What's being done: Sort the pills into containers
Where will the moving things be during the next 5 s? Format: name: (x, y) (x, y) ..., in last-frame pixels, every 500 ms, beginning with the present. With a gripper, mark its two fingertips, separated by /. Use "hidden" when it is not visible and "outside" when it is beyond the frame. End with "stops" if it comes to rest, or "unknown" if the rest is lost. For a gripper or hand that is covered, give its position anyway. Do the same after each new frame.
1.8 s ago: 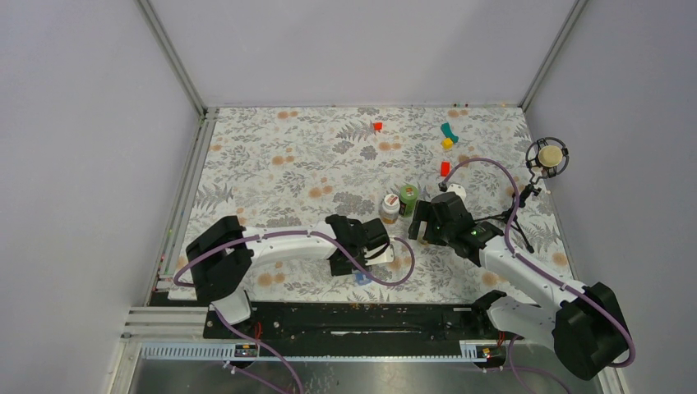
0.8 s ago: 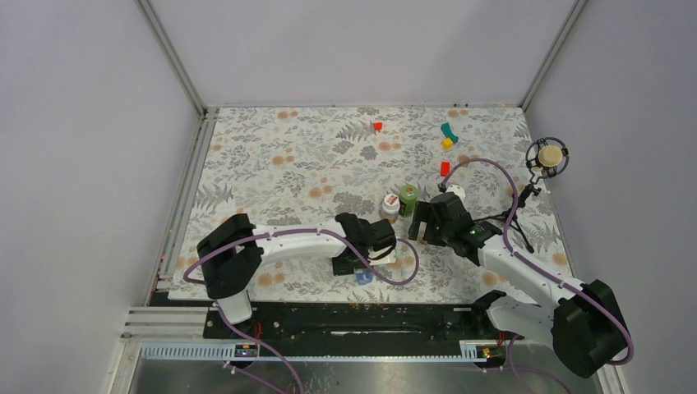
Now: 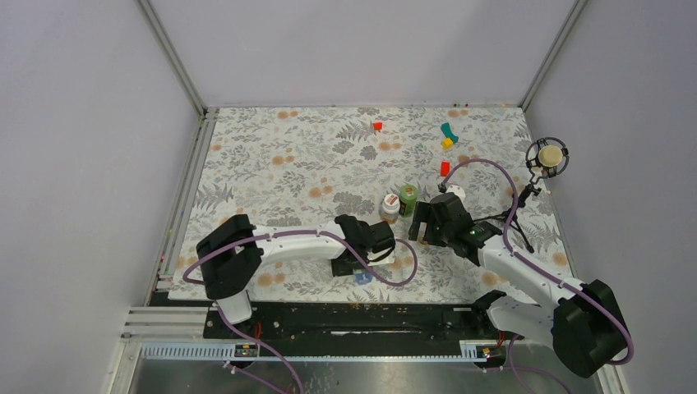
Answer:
clear pill bottle: hidden hidden hidden hidden (336, 214) (330, 215) (324, 215) (320, 216) stops
robot's left gripper: (333, 250)/(335, 267) (329, 250)/(332, 267) (332, 244)/(337, 261) (337, 222)/(348, 238) (334, 205)/(349, 218) (325, 204)/(341, 216) (322, 204)/(338, 217) (321, 206)/(337, 218) stops
robot's right gripper: (411, 231)/(438, 236) (411, 231)/(438, 236) (411, 231)/(439, 236) (398, 241)/(423, 242) (371, 256)/(396, 253) (356, 255)/(381, 248) (359, 257)/(382, 250) (359, 257)/(384, 249) (361, 258)/(381, 250) (364, 254)/(374, 250) (356, 256)/(380, 249)

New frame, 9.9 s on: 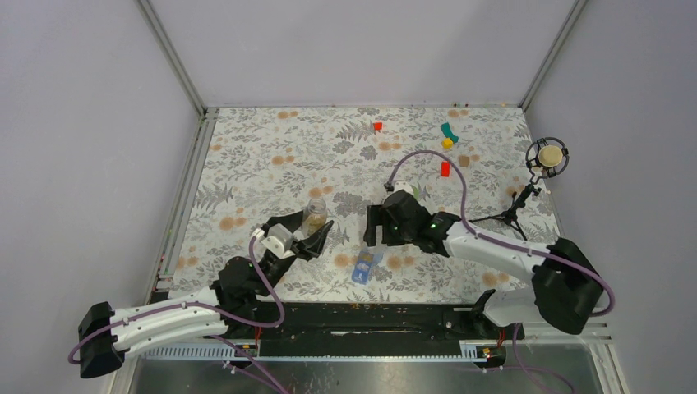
clear pill bottle: (315, 217) (326, 228) (329, 229) (329, 229) (329, 229) (330, 231) (339, 238) (357, 241) (365, 243) stops
robot's left gripper: (316, 207)/(332, 219) (328, 219)/(342, 232) (330, 221)/(344, 234) (331, 221)/(344, 234) (331, 221)/(344, 234) (332, 222)/(345, 234) (340, 228)/(352, 242) (357, 232)/(367, 249) (369, 236)/(377, 253) stops
robot's right gripper: (366, 237)/(391, 235) (414, 232)/(445, 232) (417, 236)/(439, 236) (414, 237)/(439, 237) (415, 241)/(434, 242) (417, 241)/(430, 241) (404, 225)/(416, 223) (383, 233)/(389, 226) (379, 236)/(385, 231) stops

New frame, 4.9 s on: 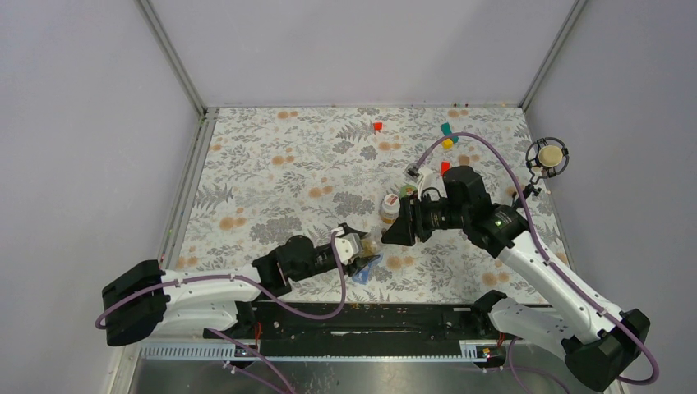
clear pill bottle: (368, 245) (368, 247) (367, 247) (369, 247) (371, 244) (368, 238) (366, 238) (365, 236) stops
amber bottle cap: hidden hidden hidden hidden (384, 240) (381, 232) hidden hidden (378, 223) stops
robot's right gripper: (382, 239)/(389, 234) (383, 242)/(390, 237) (377, 240)/(385, 237) (371, 238)/(381, 241) (367, 226)/(377, 231) (366, 205)/(386, 212) (372, 221)/(387, 204) (367, 223)/(382, 210) (370, 208)/(391, 202) (375, 201)/(395, 194) (368, 215)/(378, 208)

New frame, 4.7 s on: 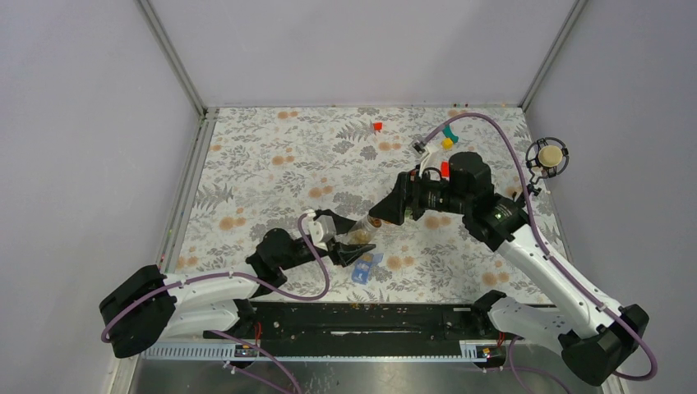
robot's right gripper: (370, 211)/(384, 202) (368, 216)/(380, 207) (367, 216)/(382, 206) (368, 219)/(374, 213) (371, 223)/(375, 214) (371, 227)/(374, 216) (367, 215)/(379, 212) (370, 212)/(391, 200) (361, 214)/(381, 200) (371, 189)/(395, 183) (376, 230)/(382, 203)

